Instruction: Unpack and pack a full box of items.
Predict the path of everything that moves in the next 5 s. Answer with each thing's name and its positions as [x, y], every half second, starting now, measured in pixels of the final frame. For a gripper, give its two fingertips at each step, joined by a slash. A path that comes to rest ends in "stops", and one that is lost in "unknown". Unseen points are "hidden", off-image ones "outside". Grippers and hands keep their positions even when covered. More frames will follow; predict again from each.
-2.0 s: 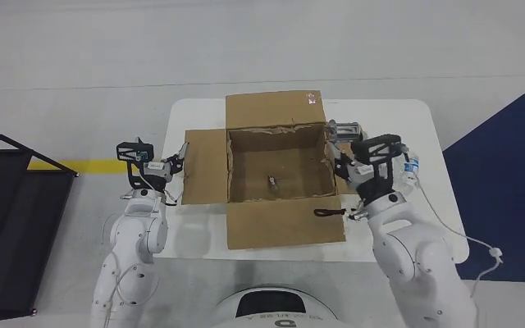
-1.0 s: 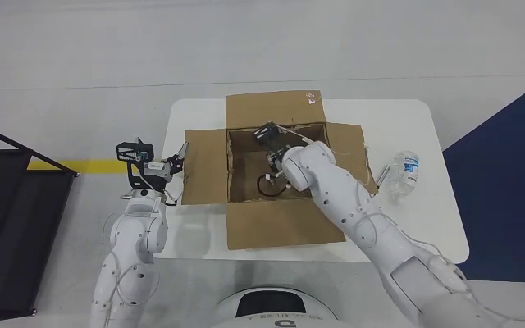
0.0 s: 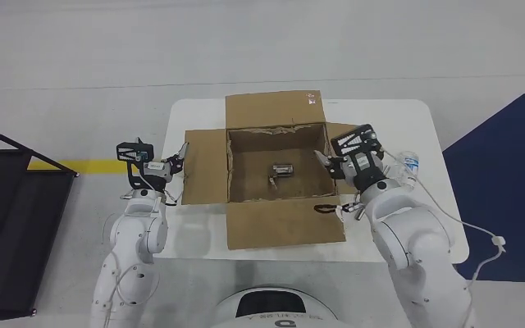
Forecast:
robot's right gripper: [312, 154]/[369, 129] [342, 175]/[390, 161] [365, 204]/[384, 198] [362, 202]/[379, 199] [365, 208]/[384, 206] [366, 205]/[379, 204] [380, 205]/[380, 205] [359, 213]/[382, 210] [354, 215]/[394, 213] [367, 214]/[389, 214] [365, 210]/[385, 209]

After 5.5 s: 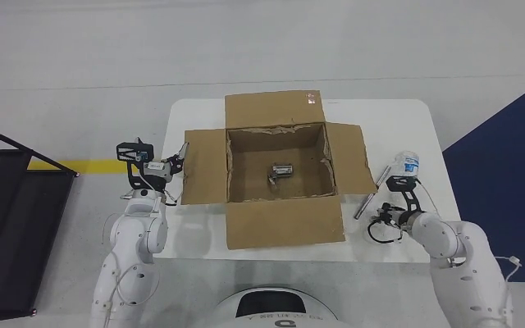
metal elbow fitting: [377, 217] [366, 199] [356, 180] [350, 169] hidden hidden hidden [308, 174] stops
robot's right gripper: [379, 209]/[379, 209] [393, 184]/[393, 184] [387, 173]/[388, 173] [310, 148]/[311, 148] [289, 151]/[290, 151] [293, 157]/[300, 152] [286, 134]/[331, 122] [371, 137]/[404, 159] [389, 153]/[422, 181] [389, 164]/[425, 192] [396, 176]/[410, 187]

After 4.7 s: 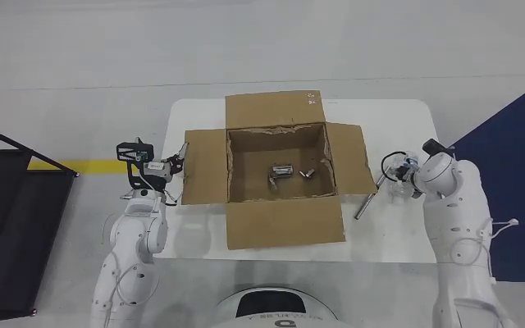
clear plastic bottle: [404, 175] [409, 175] [435, 153] [362, 129] [297, 143] [291, 161] [291, 168] stops
long metal rod: [372, 193] [372, 193] [372, 193] [372, 193] [372, 193] [372, 193] [372, 193] [372, 193] [372, 193] [374, 193] [390, 180]
robot's right gripper: [390, 167]/[422, 191] [401, 176]/[414, 188] [433, 148]/[436, 164] [367, 124]/[379, 129] [286, 151]/[303, 144] [277, 162]/[309, 147] [339, 129]/[382, 136] [362, 157]/[401, 176] [369, 177]/[385, 183] [375, 185]/[377, 186] [390, 177]/[391, 177]

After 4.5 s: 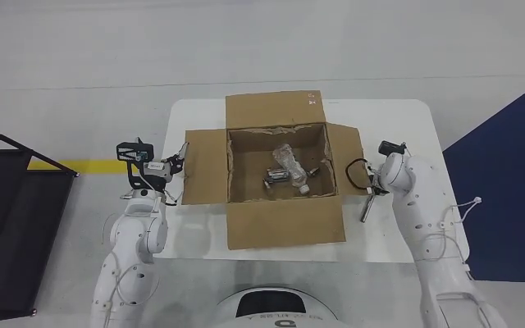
long metal rod: [374, 193] [390, 180] [410, 163] [421, 136] [346, 145] [294, 159] [282, 172] stops
robot's left gripper: [138, 142]/[190, 145] [138, 142]/[190, 145] [138, 142]/[190, 145] [138, 142]/[190, 145] [138, 142]/[190, 145] [138, 142]/[190, 145] [138, 142]/[190, 145] [138, 142]/[190, 145] [118, 149]/[171, 151] [154, 156]/[199, 168] [169, 135]/[216, 153]
robot's right gripper: [375, 185]/[377, 186] [390, 177]/[391, 177] [418, 157]/[418, 158] [430, 117]/[430, 118] [312, 114]/[313, 113] [288, 143]/[289, 142] [273, 145]/[309, 124] [297, 121]/[345, 116] [334, 118]/[370, 129] [366, 122]/[391, 142] [366, 122]/[391, 142]

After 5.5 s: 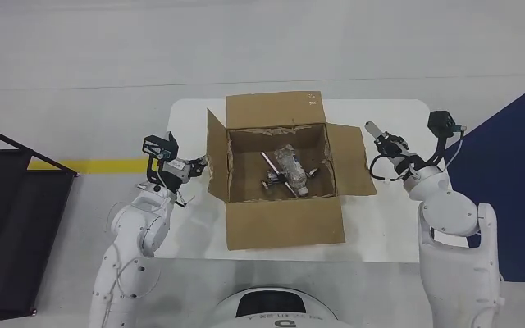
cardboard box: [282, 168] [291, 168] [291, 168] [291, 168] [290, 168] [289, 169] [289, 170] [289, 170] [289, 170] [288, 172] [287, 178]
robot's left gripper: [169, 135]/[216, 153] [201, 139]/[241, 161] [207, 134]/[248, 160] stops
robot's right gripper: [366, 122]/[391, 142] [366, 122]/[391, 142] [366, 122]/[391, 142] [371, 121]/[390, 144] [366, 140]/[365, 173] [377, 139]/[355, 171] [328, 153]/[334, 180] [334, 151]/[338, 177] [351, 79]/[344, 117] [349, 67]/[329, 108] [353, 85]/[334, 127]

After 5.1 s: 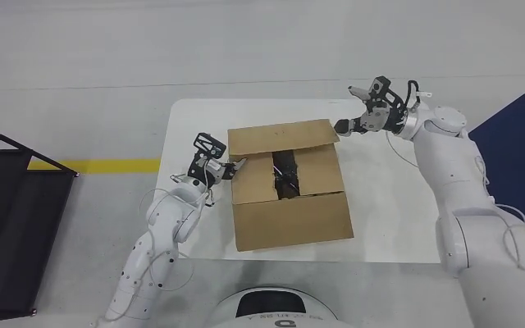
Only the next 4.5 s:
cardboard box: [287, 180] [287, 180] [287, 180] [287, 180] [287, 180] [285, 168] stops
robot's left gripper: [205, 137]/[247, 161] [174, 142]/[219, 157] [212, 149]/[246, 184] [218, 176]/[237, 225] [219, 176]/[237, 223] [206, 148]/[237, 186] [210, 138]/[246, 167] [192, 144]/[231, 168] [191, 164]/[228, 190] [198, 151]/[236, 176]
robot's right gripper: [351, 86]/[334, 128] [328, 105]/[328, 143] [325, 107]/[327, 144] [312, 103]/[319, 140] [310, 103]/[318, 140] [327, 88]/[324, 126] [327, 112]/[323, 144] [318, 132]/[329, 157] stops

